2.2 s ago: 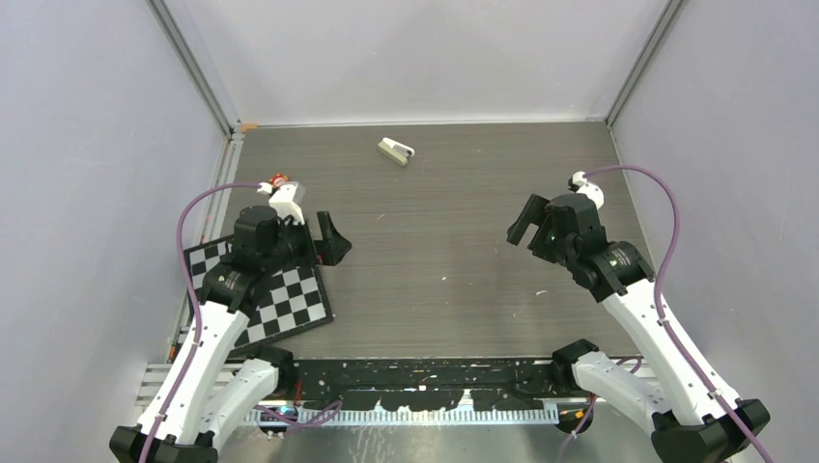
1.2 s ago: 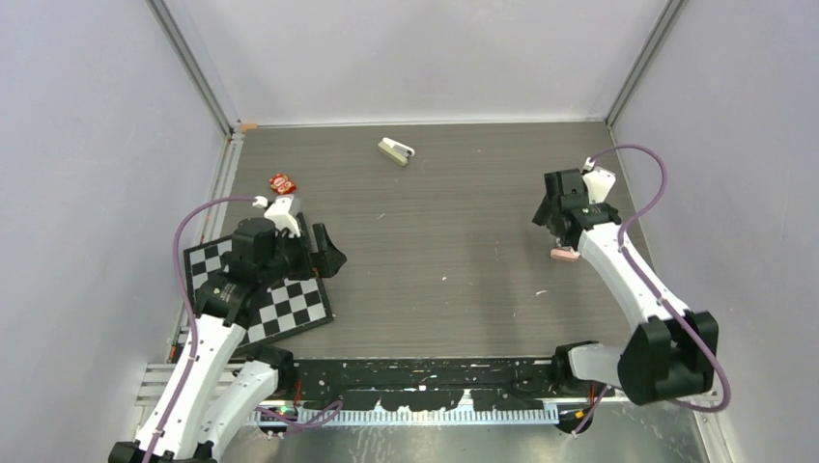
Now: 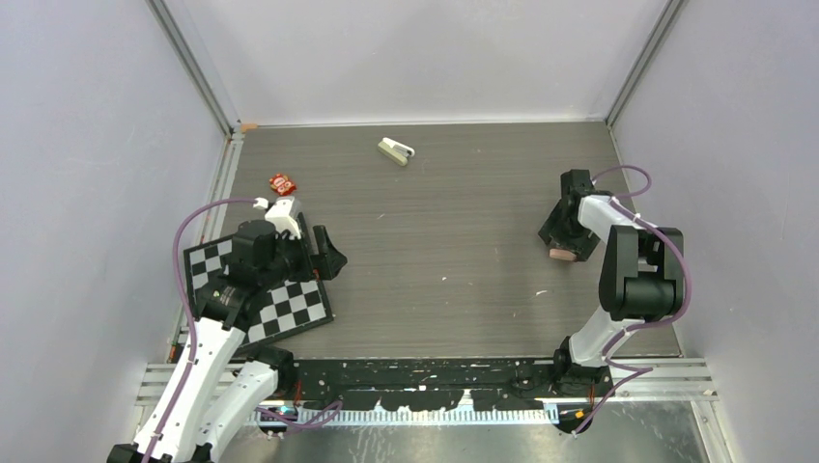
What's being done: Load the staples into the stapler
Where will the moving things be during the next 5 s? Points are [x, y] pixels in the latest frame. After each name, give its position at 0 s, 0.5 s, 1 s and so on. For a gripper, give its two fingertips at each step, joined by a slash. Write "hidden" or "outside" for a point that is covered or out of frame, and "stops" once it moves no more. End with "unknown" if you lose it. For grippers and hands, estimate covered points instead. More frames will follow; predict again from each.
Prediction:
pink and white mini stapler: [563, 255] [539, 248] [495, 267] [451, 286] [441, 290] [439, 289] [440, 286] [436, 279] [424, 272] [419, 276] [417, 275]
robot's left gripper: [311, 258]/[345, 258] [311, 258]/[345, 258] [312, 259]/[345, 259] [328, 271]/[355, 263] [328, 273]/[355, 264] [327, 274]/[354, 265] [327, 276]/[353, 267] [348, 268]/[365, 260] [376, 265]/[390, 254] [400, 279]/[414, 270] [409, 278]/[413, 276]
robot's right gripper: [550, 244]/[576, 259] [533, 242]/[554, 251] [468, 258]/[490, 259] [443, 281]/[462, 273] [437, 287]/[462, 276] [436, 292]/[453, 290] [445, 292]/[456, 292] [450, 285]/[457, 284] [428, 284]/[434, 283] [418, 292]/[424, 290] [418, 290]/[424, 288]

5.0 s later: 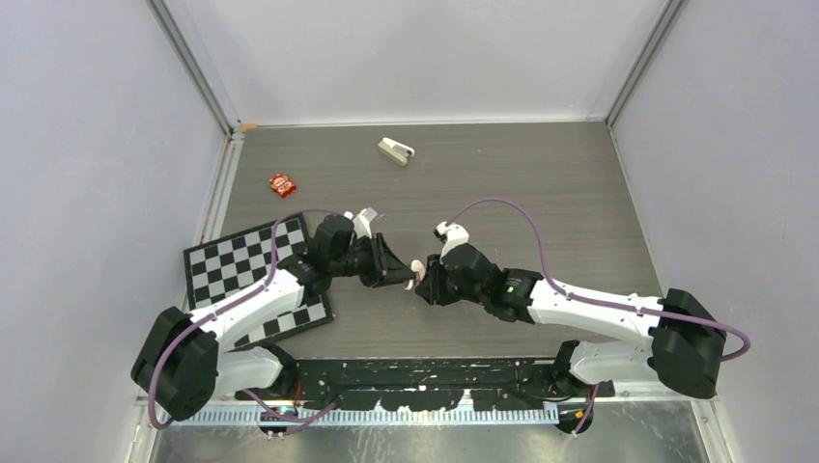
robot's left gripper: [409, 278]/[413, 276] [406, 273]/[411, 273] [400, 269]/[403, 272] [405, 273]/[407, 278] [400, 270]/[406, 280] [395, 271]/[406, 285] [400, 272]/[412, 285] [390, 255]/[397, 261] [386, 239]/[394, 246] [384, 251]/[398, 275] [395, 265]/[404, 288]
robot's right gripper: [418, 290]/[425, 288] [414, 291]/[431, 282] [420, 289]/[431, 282] [409, 291]/[415, 285] [414, 292]/[417, 288] [415, 290]/[421, 288] [415, 287]/[421, 286] [415, 289]/[420, 288] [414, 306]/[420, 305] stops

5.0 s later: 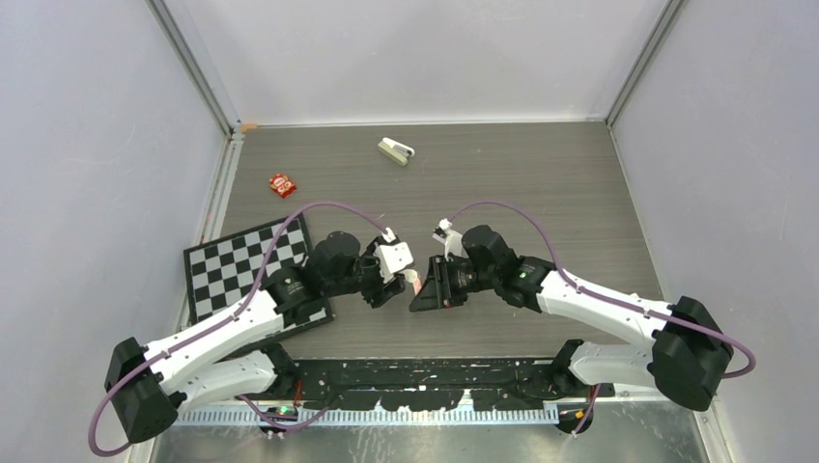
pink and white mini stapler: [411, 279] [411, 276] [412, 272] [407, 254] [406, 242] [400, 242] [426, 240] [453, 238] [476, 238] stops
robot's left gripper: [395, 265]/[404, 288] [396, 274]/[399, 282] [396, 270]/[400, 278] [386, 261]/[393, 266] [389, 255]/[397, 257] [393, 252]/[400, 254] [381, 248]/[406, 256] [356, 246]/[391, 265] [340, 246]/[376, 268] [335, 245]/[371, 266] [339, 239]/[378, 252]
robot's right gripper: [412, 308]/[418, 307] [412, 309]/[418, 308] [422, 291]/[429, 289] [421, 272]/[440, 272] [410, 242]/[427, 249] [395, 236]/[408, 241] [405, 229]/[414, 232] [459, 235]/[470, 236] [472, 237]/[484, 236] [471, 240]/[489, 238] [462, 237]/[497, 238]

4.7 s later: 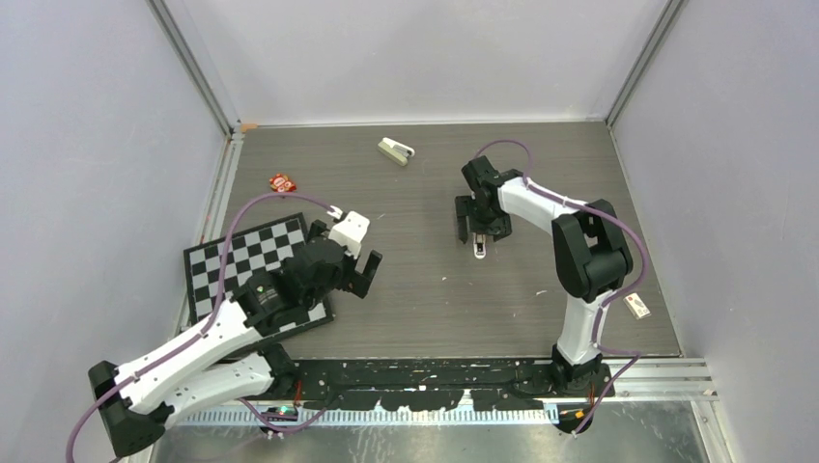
pale green and white stapler: [397, 151] [397, 151] [397, 151] [397, 151] [397, 151] [398, 151] [397, 164] [392, 196] [391, 209] stops
robot's left gripper: [335, 247]/[372, 267] [340, 220]/[376, 217] [378, 189]/[396, 177] [389, 168]/[399, 157] [391, 162]/[400, 151] [393, 159]/[398, 153] [389, 172]/[392, 169] [383, 205]/[387, 202] [372, 211]/[386, 204] [339, 236]/[373, 229] [324, 252]/[359, 254]
robot's right gripper: [465, 241]/[494, 239] [457, 243]/[492, 246] [459, 237]/[494, 242] [465, 239]/[502, 242] [469, 241]/[506, 243] [470, 240]/[507, 243] [469, 239]/[506, 243] [462, 237]/[496, 243] [430, 225]/[452, 225] [409, 226]/[424, 223] [399, 221]/[411, 217]

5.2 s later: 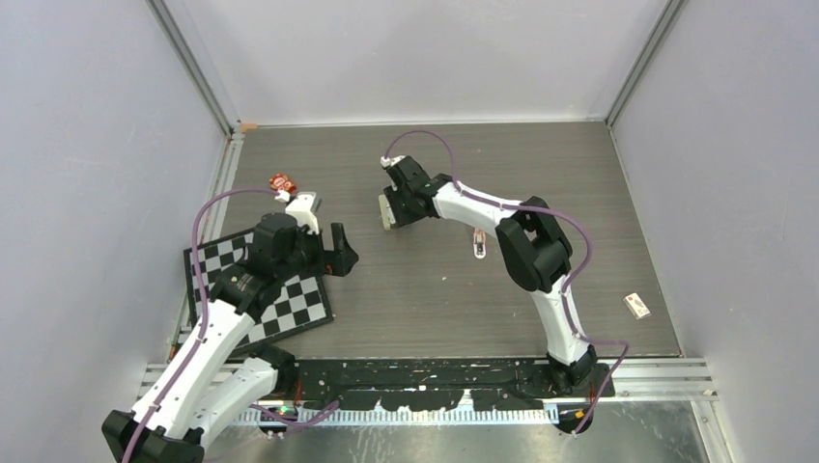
pale green and white stapler: [390, 211] [388, 213] [392, 216] [390, 219] [384, 230] [384, 232] [385, 241] [384, 255] [380, 265] [378, 269] [374, 272]
robot's left gripper: [322, 253]/[356, 255] [326, 256]/[356, 257] [341, 265]/[367, 258] [365, 244]/[386, 232] [378, 238]/[388, 231] [382, 237]/[388, 233] [379, 251]/[385, 248] [373, 266]/[380, 265] [368, 278]/[375, 279] [365, 283]/[372, 284] [360, 287]/[367, 288]
robot's right gripper: [398, 222]/[409, 217] [401, 223]/[407, 220] [408, 229]/[410, 228] [404, 236]/[406, 235] [399, 244]/[401, 243] [401, 245]/[405, 243] [406, 253]/[410, 250] [412, 259]/[417, 256] stops

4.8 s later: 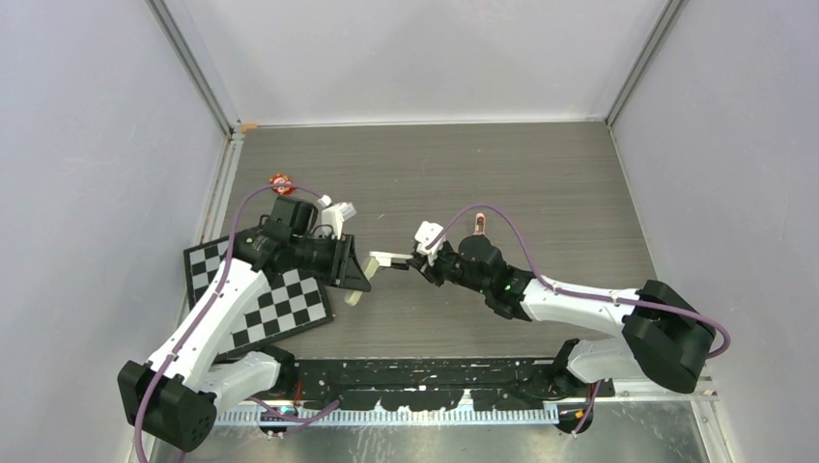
pale green and white stapler: [375, 271] [371, 272] [371, 273] [376, 268] [389, 252] [400, 239] [405, 235] [408, 235] [407, 244] [404, 260] [400, 264]
robot's left gripper: [362, 286]/[369, 288] [357, 286]/[365, 287] [357, 286]/[365, 287] [358, 283]/[366, 283] [349, 248]/[372, 250] [365, 259]/[388, 257] [387, 257]/[408, 255] [398, 255]/[404, 254] [379, 252]/[386, 253] [373, 262]/[380, 263] [370, 260]/[377, 261]
robot's right gripper: [409, 258]/[413, 252] [415, 274]/[428, 250] [393, 286]/[405, 254] [391, 276]/[394, 266] [399, 275]/[407, 270] [398, 259]/[408, 259] [401, 258]/[410, 258] [402, 257]/[411, 257] [416, 271]/[424, 267] [416, 291]/[422, 284] [414, 301]/[420, 295]

